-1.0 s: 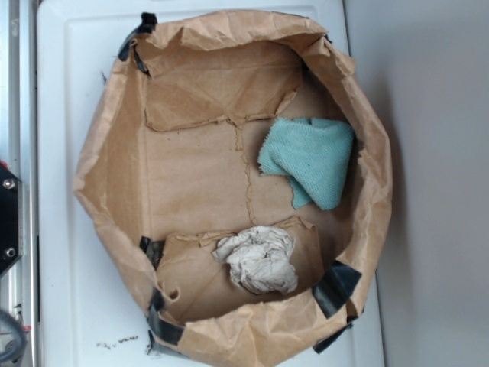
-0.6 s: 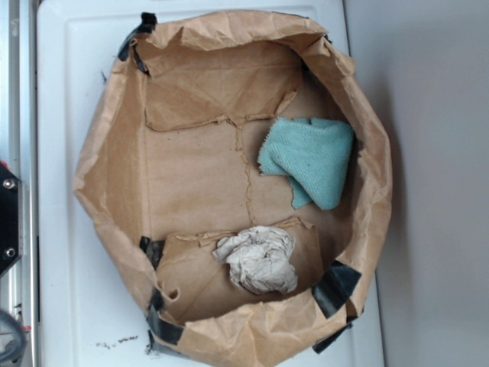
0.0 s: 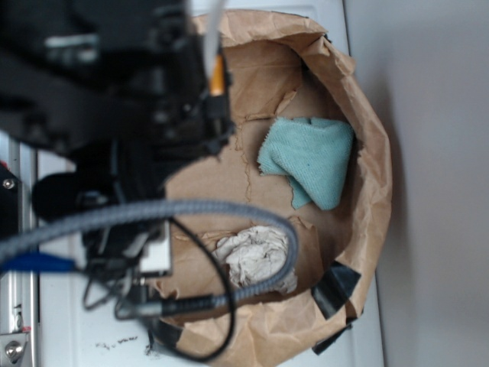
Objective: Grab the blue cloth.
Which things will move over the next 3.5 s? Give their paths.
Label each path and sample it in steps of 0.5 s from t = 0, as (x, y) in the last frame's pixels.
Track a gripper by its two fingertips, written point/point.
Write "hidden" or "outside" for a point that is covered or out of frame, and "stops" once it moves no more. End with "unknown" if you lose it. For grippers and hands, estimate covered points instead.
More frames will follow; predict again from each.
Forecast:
crumpled white paper: (258, 258) (258, 258) (258, 258) (270, 262) (282, 265) stops
black robot gripper: (145, 203)/(145, 130) (231, 196)/(231, 127) (252, 210)/(264, 145) (257, 205)/(265, 140) (262, 201)/(267, 136) (273, 194)/(276, 135) (288, 185)/(291, 137) (304, 176)/(306, 139)

